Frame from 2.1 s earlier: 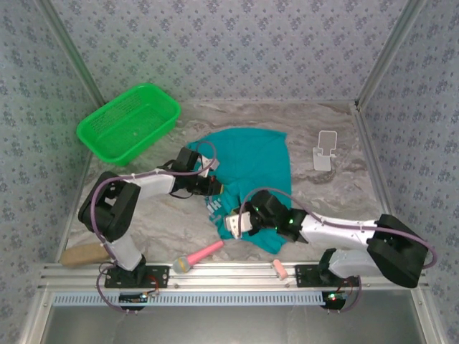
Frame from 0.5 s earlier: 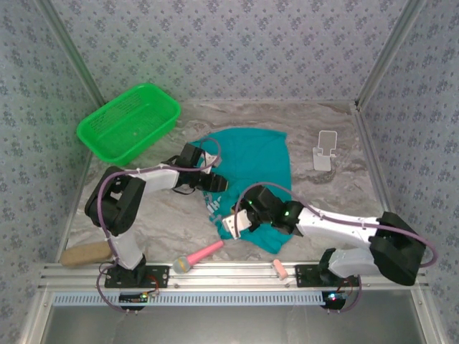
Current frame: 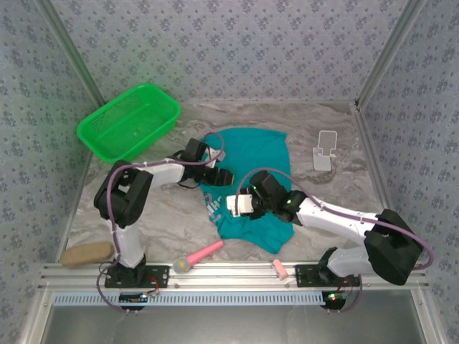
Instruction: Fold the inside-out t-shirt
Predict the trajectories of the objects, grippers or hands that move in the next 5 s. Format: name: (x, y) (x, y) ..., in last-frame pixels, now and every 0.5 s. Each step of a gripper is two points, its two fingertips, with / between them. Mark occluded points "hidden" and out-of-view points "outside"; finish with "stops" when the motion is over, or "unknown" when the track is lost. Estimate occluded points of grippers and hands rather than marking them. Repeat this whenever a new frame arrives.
robot's left gripper: (223, 181)/(233, 182) (236, 185)/(236, 185) (230, 185)/(236, 185) (234, 194)/(238, 196) (230, 191)/(230, 191) (233, 194)/(234, 194) (231, 197)/(233, 195) (227, 197)/(229, 196) (225, 196)/(227, 194) (226, 196)/(228, 194) (230, 190)/(232, 188)
robot's right gripper: (239, 207)/(238, 196) (243, 196)/(246, 192) (247, 199)/(247, 199) (240, 201)/(240, 201) (241, 194)/(243, 192) (235, 201)/(238, 192) (231, 204)/(233, 194) (229, 203)/(229, 194) (228, 202)/(227, 193) (228, 204)/(228, 194) (227, 214)/(226, 206)

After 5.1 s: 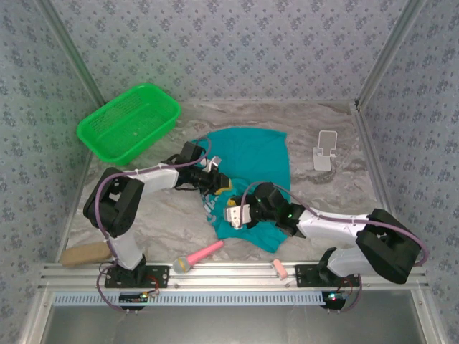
robot's left gripper: (230, 190)/(232, 188) (231, 190)/(233, 188) (225, 187)/(229, 184) (196, 179)/(203, 173) (202, 199)/(211, 196) (207, 191)/(214, 190) (208, 189)/(209, 189) (209, 188)/(209, 188) (206, 187)/(214, 185) (208, 187)/(213, 186) (206, 187)/(209, 187)
robot's right gripper: (229, 213)/(228, 204) (230, 198)/(230, 193) (228, 195)/(228, 194) (205, 186)/(206, 182) (219, 183)/(224, 176) (224, 219)/(224, 209) (222, 213)/(218, 205) (226, 223)/(222, 217) (225, 224)/(225, 223) (222, 214)/(222, 214) (215, 236)/(211, 230)

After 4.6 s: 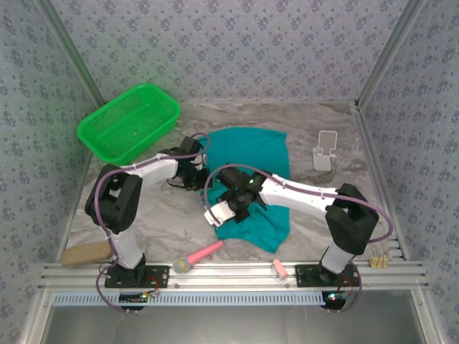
teal t-shirt: (247, 183) (247, 183) (247, 186) (244, 181) (243, 163) (243, 159) (242, 156) (241, 153) (240, 145) (242, 146) (245, 152)
robot's left gripper: (209, 188)/(211, 187) (205, 188)/(209, 186) (205, 175)/(213, 174) (207, 161)/(213, 161) (205, 137)/(213, 137) (247, 154)/(256, 163) (268, 208)/(271, 222) (268, 196)/(268, 196) (255, 148)/(255, 148) (249, 143)/(249, 143) (230, 130)/(230, 130)
robot's right gripper: (222, 218)/(222, 218) (217, 228)/(214, 221) (263, 172)/(273, 169) (272, 184)/(277, 185) (266, 153)/(274, 155) (294, 154)/(313, 162) (316, 181)/(337, 195) (309, 183)/(328, 196) (243, 205)/(263, 197) (212, 190)/(230, 185) (241, 182)/(241, 182)

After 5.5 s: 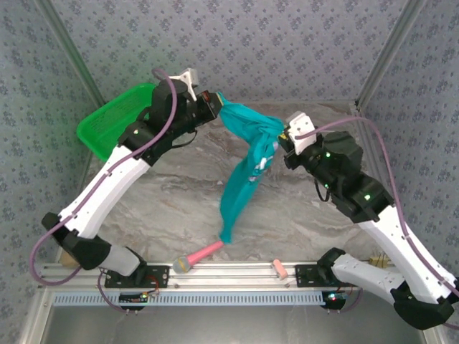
teal t-shirt: (248, 158) (247, 139) (243, 132) (248, 148) (246, 150) (249, 154) (250, 169) (248, 171) (243, 168) stops
robot's left gripper: (218, 100)/(218, 100) (206, 83)/(206, 83) (202, 42)/(202, 42) (184, 208)/(197, 203) (203, 164)/(218, 162) (212, 177)/(225, 177) (226, 210)/(240, 213) (225, 190)/(237, 191) (219, 183)/(219, 183) stops
robot's right gripper: (281, 130)/(282, 130) (279, 95)/(279, 95) (279, 60)/(279, 60) (256, 208)/(263, 198) (249, 160)/(264, 159) (258, 176)/(258, 176) (265, 161)/(274, 161) (245, 191)/(255, 191) (246, 186)/(246, 186) (236, 191)/(246, 185) (233, 192)/(241, 189)

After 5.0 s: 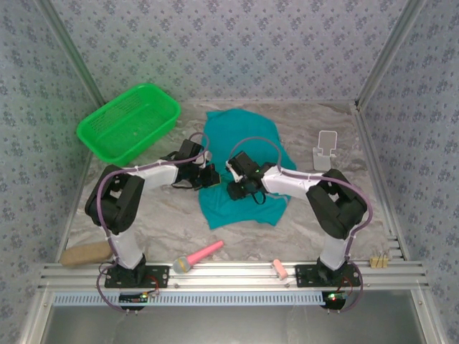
robot's left gripper: (220, 182)/(220, 182) (222, 172)/(222, 172) (215, 180)/(218, 179) (218, 191)/(225, 188) (225, 189)/(225, 189) (231, 207)/(231, 207) (228, 206)/(228, 206) (230, 211)/(230, 211) (231, 210)/(234, 217) (237, 197)/(243, 204) (233, 207)/(233, 207)
robot's right gripper: (233, 192)/(241, 188) (232, 183)/(232, 183) (232, 214)/(233, 206) (233, 191)/(240, 184) (243, 181)/(244, 181) (251, 182)/(257, 181) (230, 195)/(236, 195) (242, 175)/(242, 175) (248, 175)/(254, 177) (242, 184)/(250, 186) (254, 179)/(254, 179)

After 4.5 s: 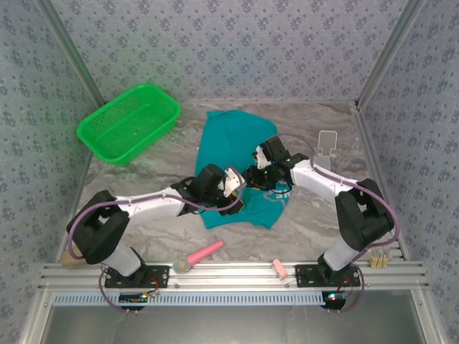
robot's left gripper: (237, 197)/(242, 204) (233, 207)/(233, 207) (231, 207)/(234, 210) (239, 198)/(245, 203) (214, 182)/(222, 183) (210, 180)/(218, 180) (188, 180)/(196, 179) (206, 187)/(215, 189) (208, 192)/(217, 193) (202, 166)/(214, 165) (228, 180)/(228, 180)
robot's right gripper: (242, 184)/(249, 186) (255, 178)/(255, 178) (256, 180)/(261, 181) (255, 188)/(263, 190) (250, 180)/(250, 180) (244, 148)/(244, 149) (211, 165)/(214, 167) (251, 165)/(261, 168) (262, 197)/(272, 198) (260, 184)/(271, 184) (262, 157)/(274, 160)

